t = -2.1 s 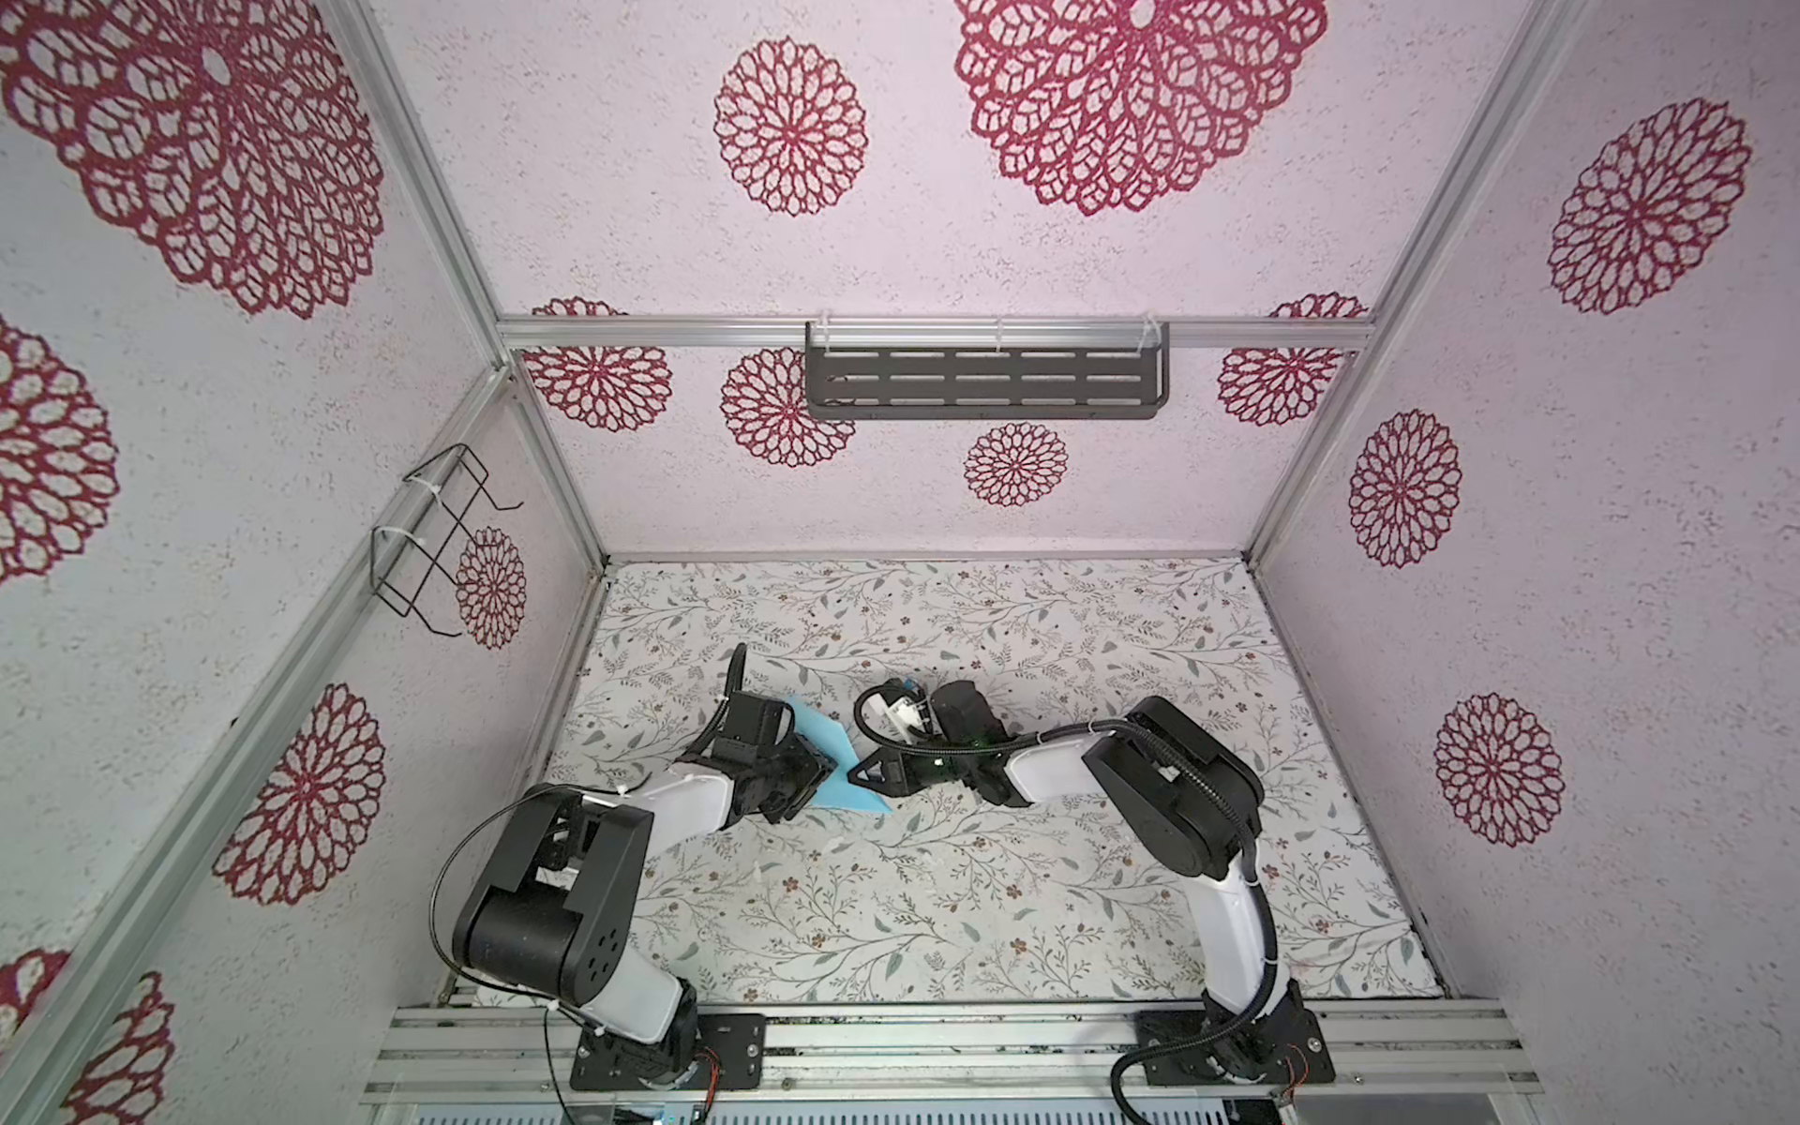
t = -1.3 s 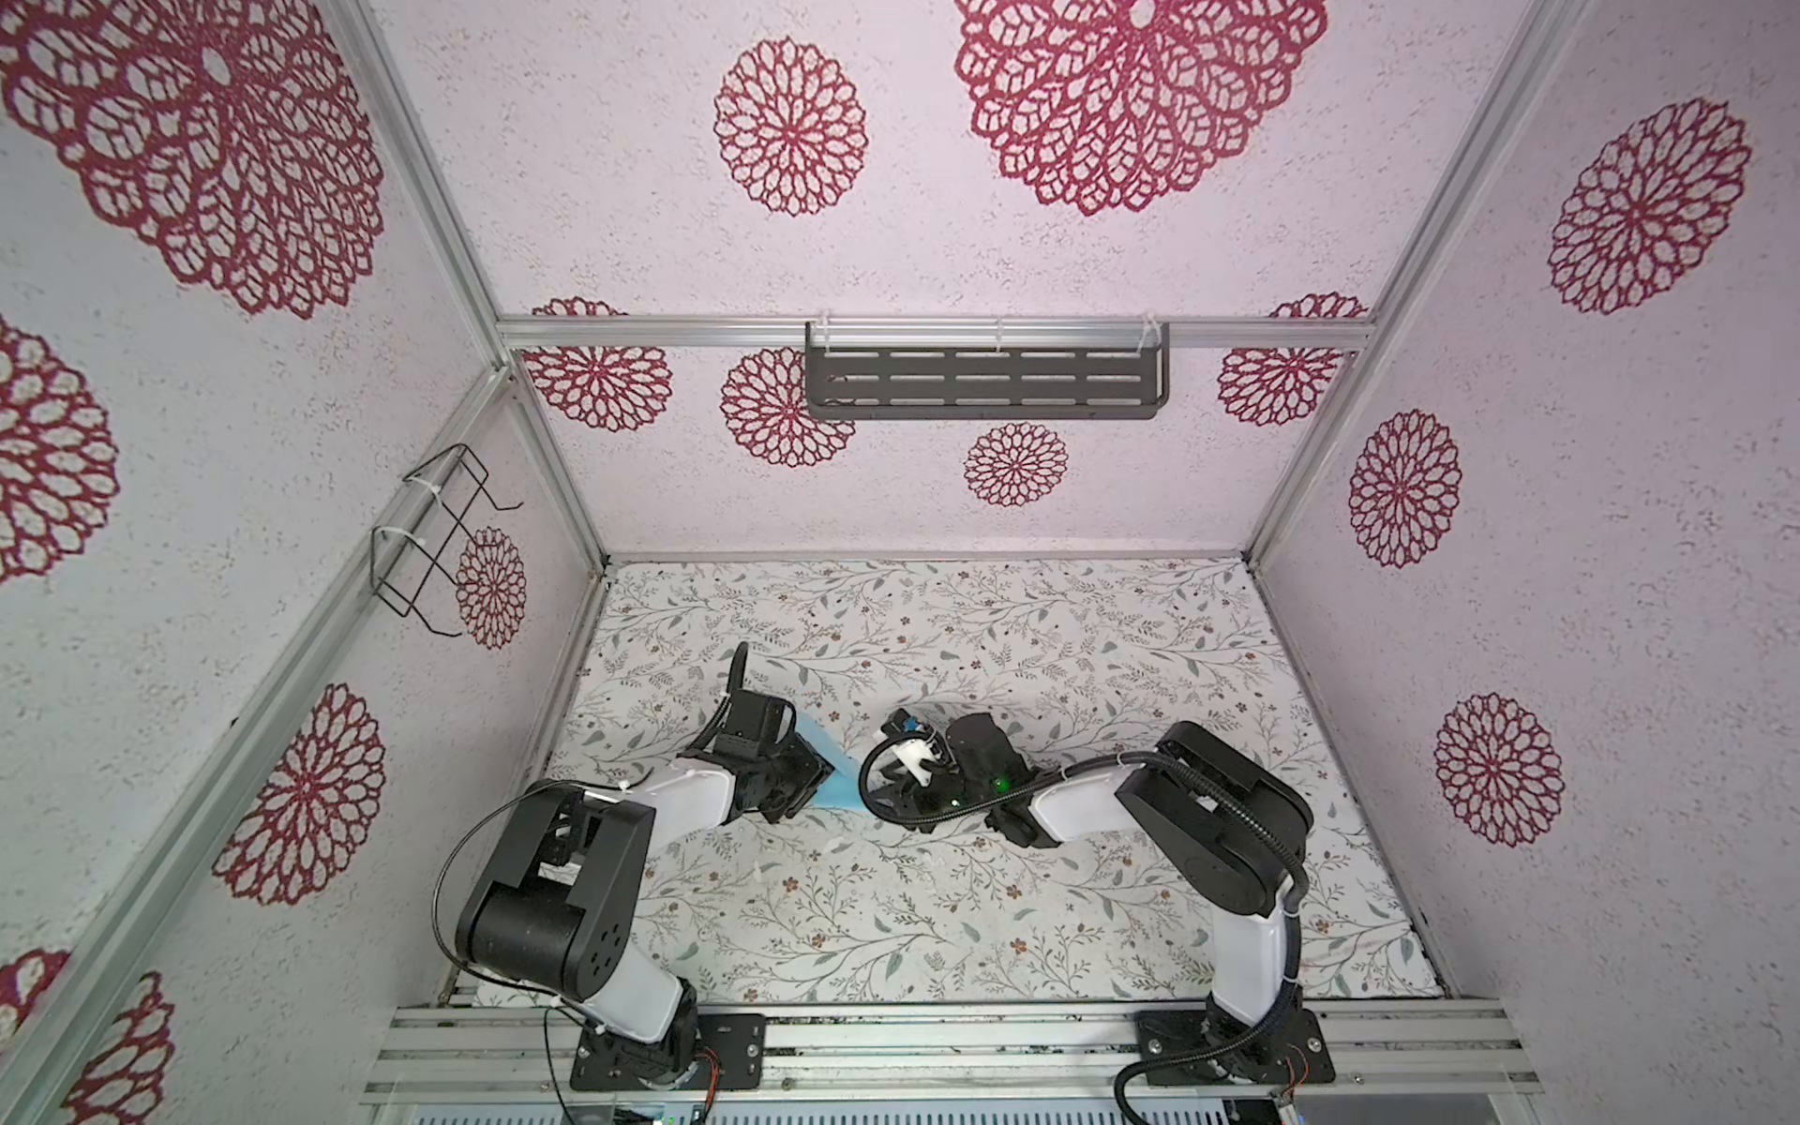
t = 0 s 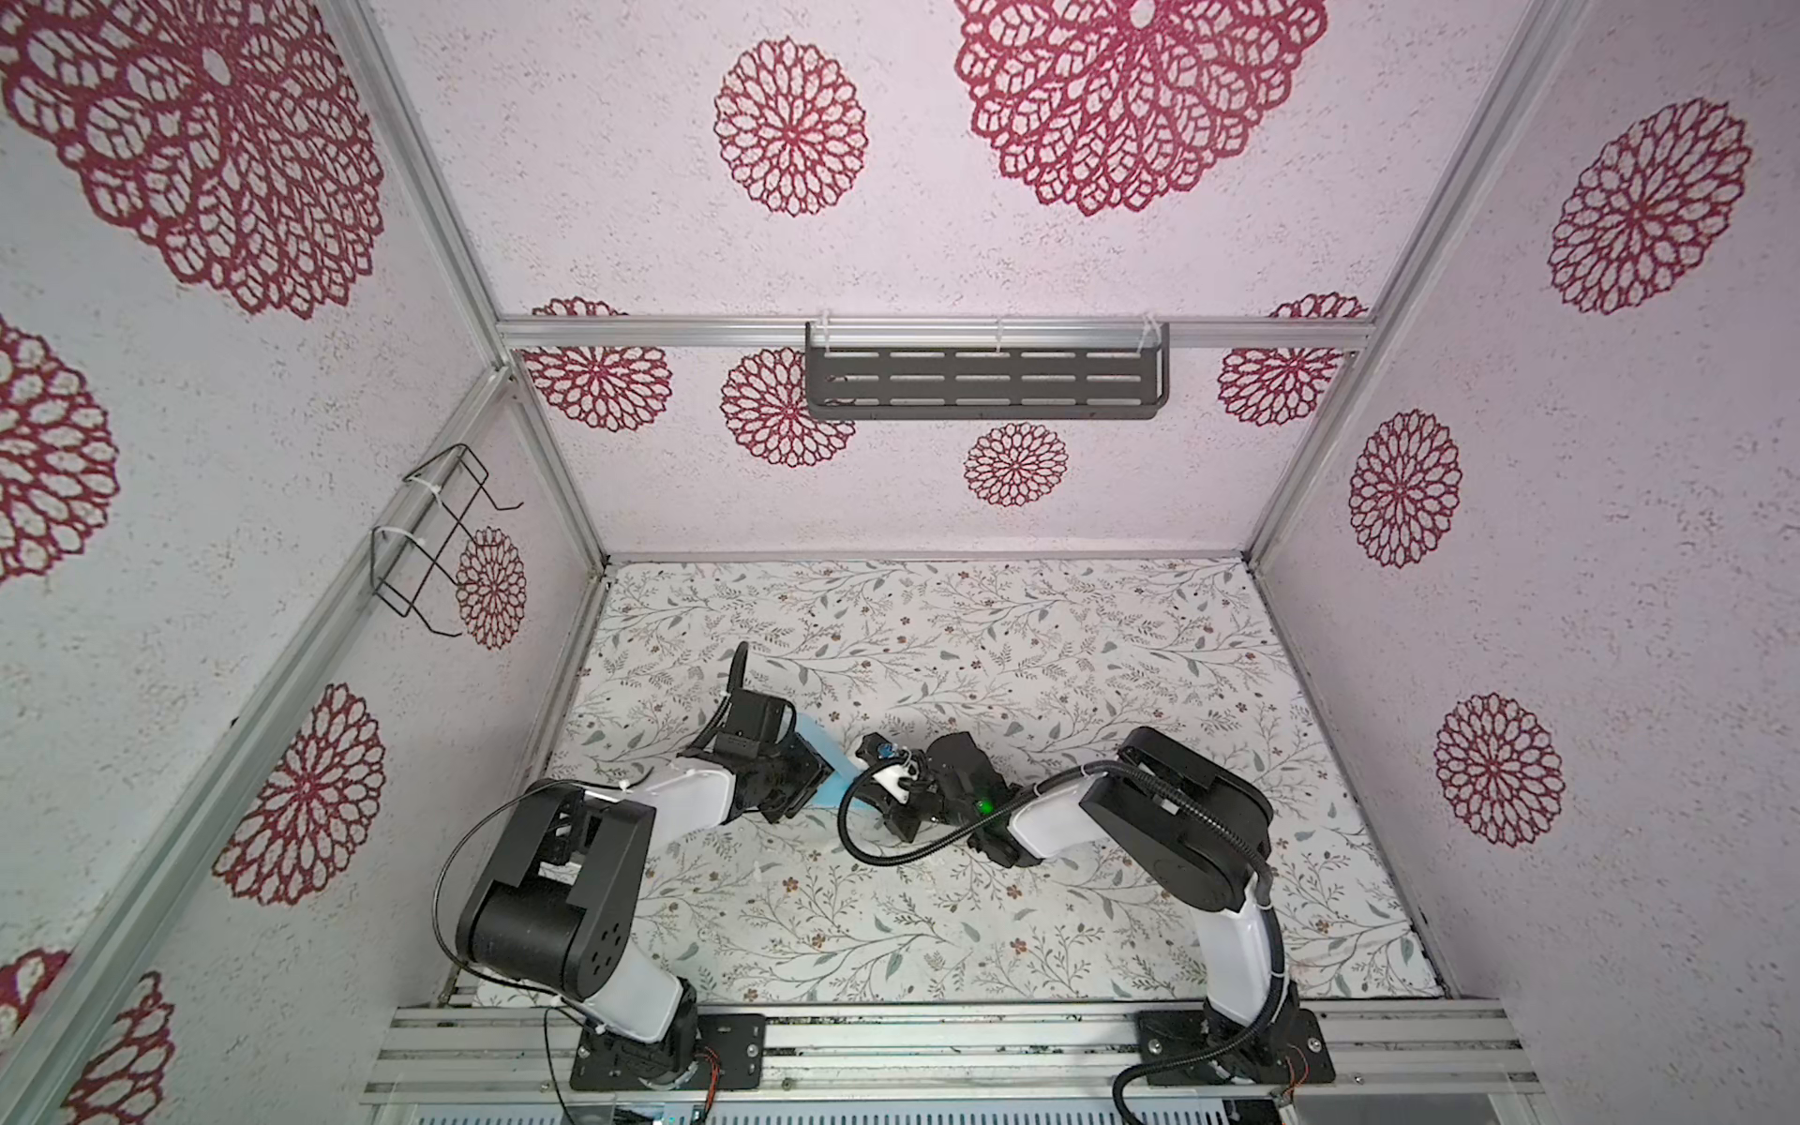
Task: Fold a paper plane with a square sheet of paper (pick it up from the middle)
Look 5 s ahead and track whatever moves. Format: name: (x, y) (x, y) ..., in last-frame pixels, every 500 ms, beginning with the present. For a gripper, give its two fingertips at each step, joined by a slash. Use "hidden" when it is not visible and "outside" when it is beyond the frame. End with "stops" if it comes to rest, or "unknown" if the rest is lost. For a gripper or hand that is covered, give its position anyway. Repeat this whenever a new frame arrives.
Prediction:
light blue folded paper: (827, 771) (825, 780) (822, 790) (816, 796) (872, 751) stops
robot's left gripper: (815, 789)/(832, 769) (814, 790)/(831, 770) (809, 796)/(827, 776) (794, 795)/(809, 778) (831, 759)/(848, 743) (875, 769)/(887, 760) stops
robot's right gripper: (852, 792)/(857, 782) (850, 790)/(855, 780) (851, 788)/(852, 786) (840, 800)/(841, 799) (900, 768)/(901, 767) (913, 780)/(915, 780) (904, 781)/(906, 781) stops

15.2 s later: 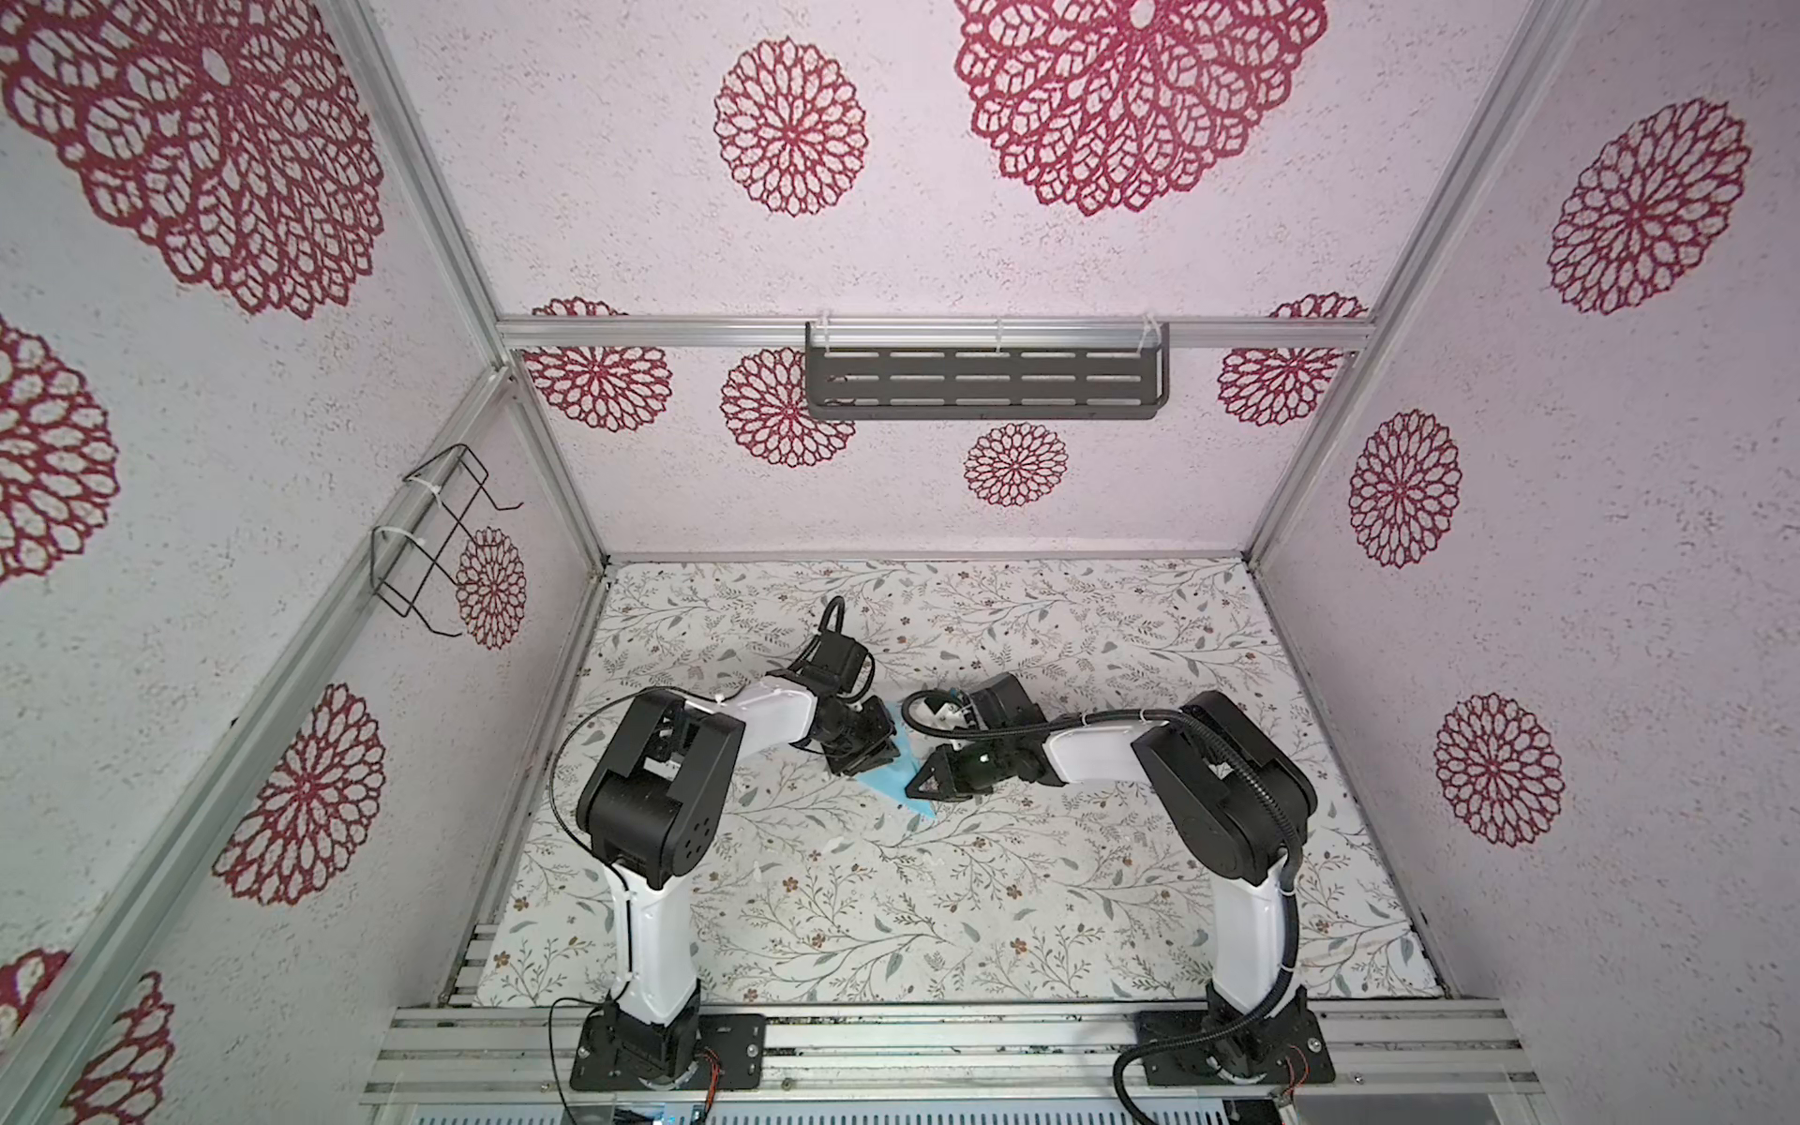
robot's right gripper: (907, 792)/(910, 792) (911, 798)/(913, 798) (912, 798)/(913, 798) (912, 797)/(913, 798) (912, 798)/(913, 798) (912, 796)/(914, 797) (914, 785)/(916, 786) (921, 797)/(923, 797) (941, 819)/(944, 819) (920, 785)/(922, 785) (922, 792)/(924, 792)

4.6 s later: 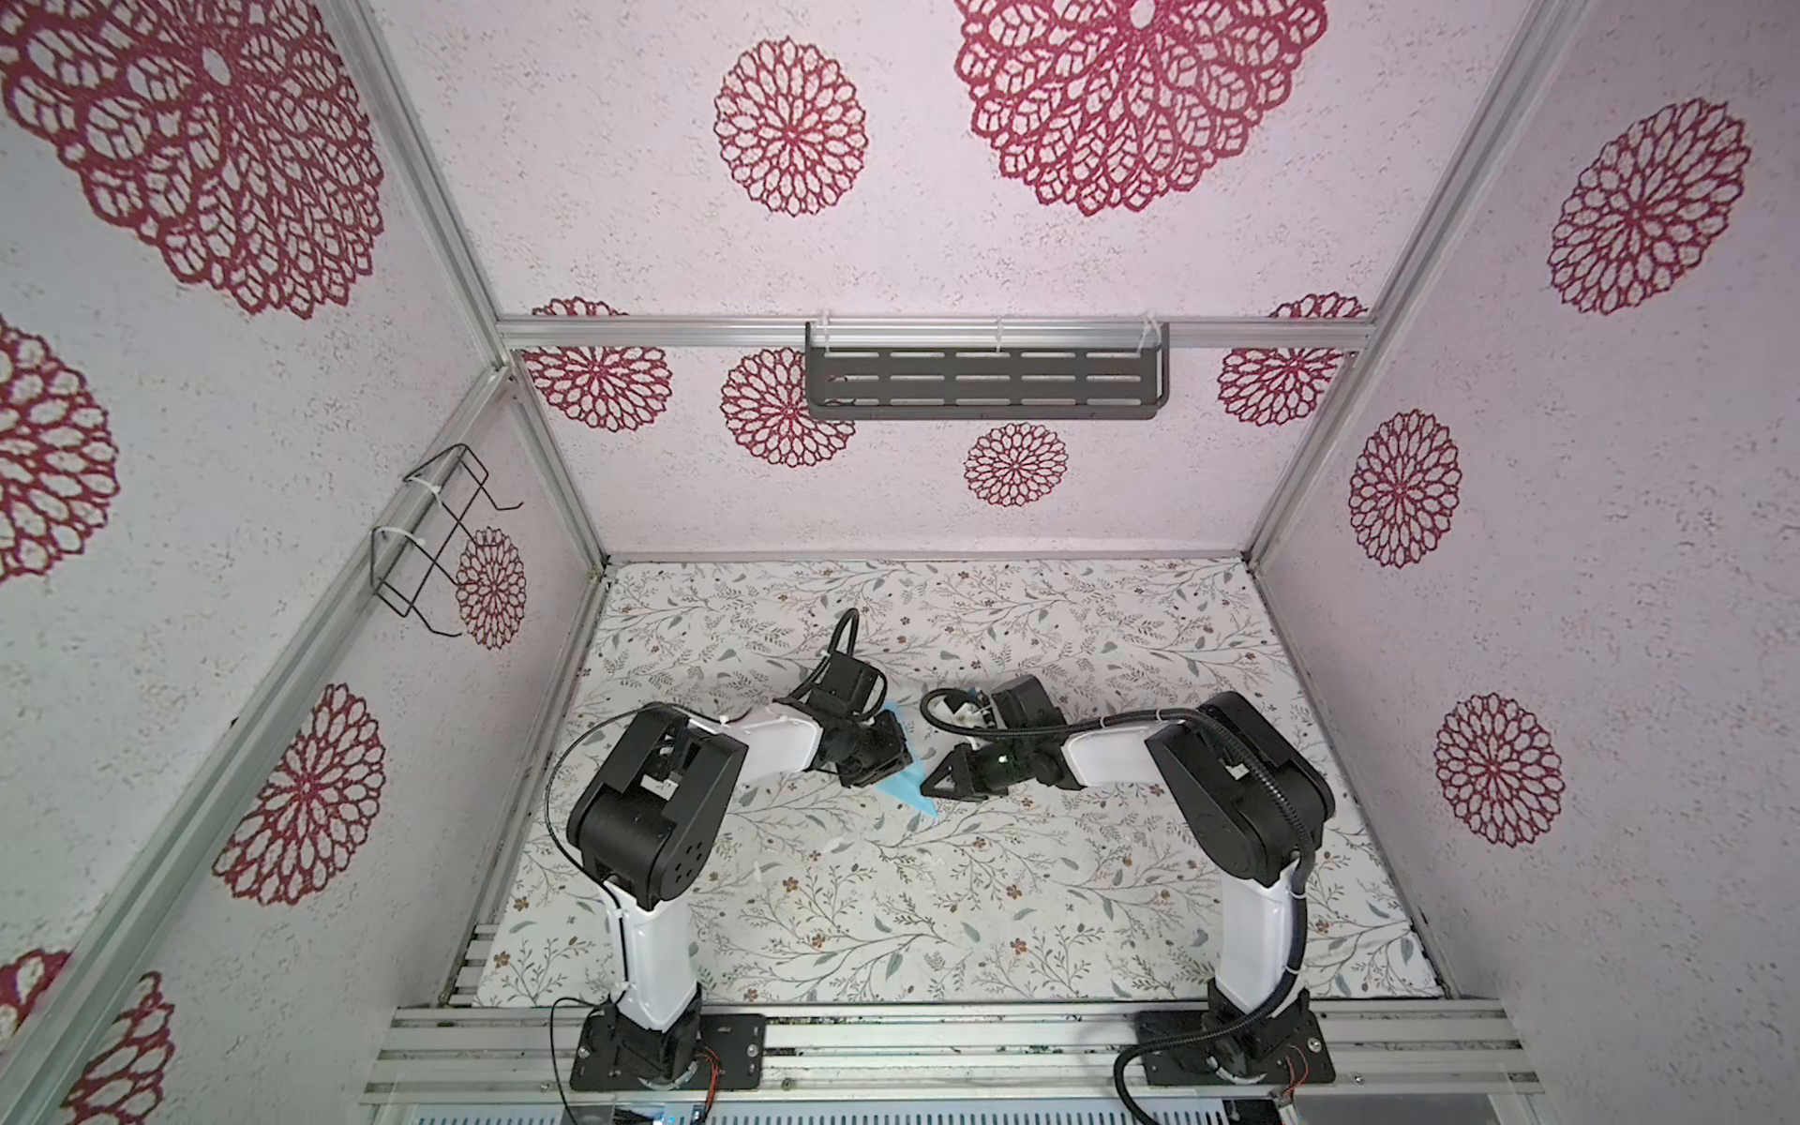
robot's left gripper: (902, 763)/(910, 758) (904, 754)/(913, 748) (903, 770)/(908, 767) (905, 765)/(910, 763) (905, 766)/(909, 763) (904, 762)/(915, 756) (890, 750)/(901, 744) (891, 749)/(900, 744) (888, 746)/(902, 739) (872, 723)/(889, 710) (829, 710)/(848, 697)
robot's right gripper: (921, 790)/(923, 790) (922, 791)/(924, 792) (921, 790)/(922, 790) (921, 788)/(922, 788) (911, 787)/(913, 787) (914, 793)/(916, 793) (915, 792)/(917, 792) (903, 759)/(904, 759) stops

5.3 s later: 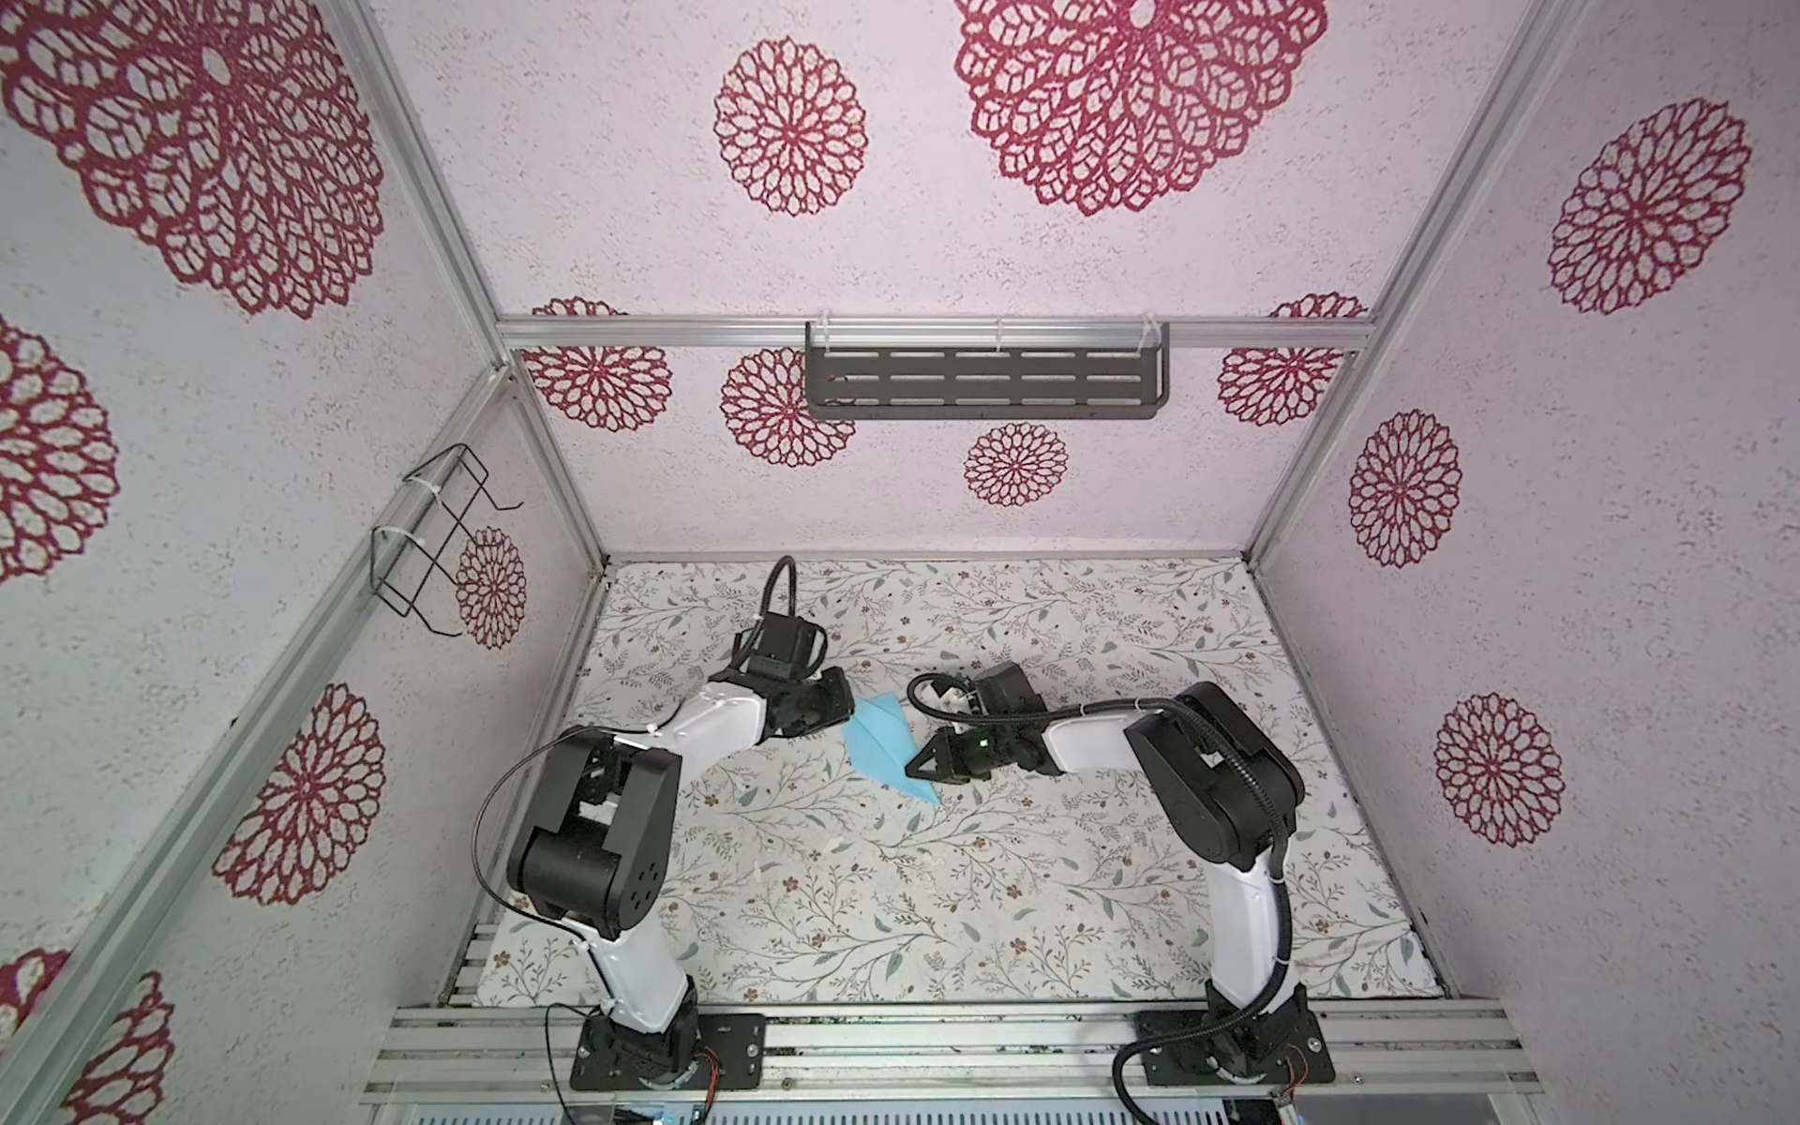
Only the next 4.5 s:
light blue folded paper: (889, 748) (889, 748) (889, 748) (889, 748) (888, 748) (887, 748) (889, 745) (887, 742) (878, 723) (870, 705)
robot's left gripper: (843, 706)/(853, 703) (883, 737)/(886, 736) (879, 736)/(883, 735) (863, 733)/(869, 732) (846, 717)/(851, 716) (807, 695)/(815, 694) (787, 693)/(821, 677) (781, 736)/(835, 704) (801, 737)/(849, 703) (836, 709)/(865, 683)
robot's right gripper: (909, 773)/(910, 773) (911, 773)/(912, 773) (911, 773)/(912, 773) (911, 773)/(912, 774) (911, 773)/(912, 774) (912, 773)/(913, 773) (909, 743)/(918, 743) (905, 737)/(917, 730) (900, 742)/(901, 742) (881, 692)/(881, 692)

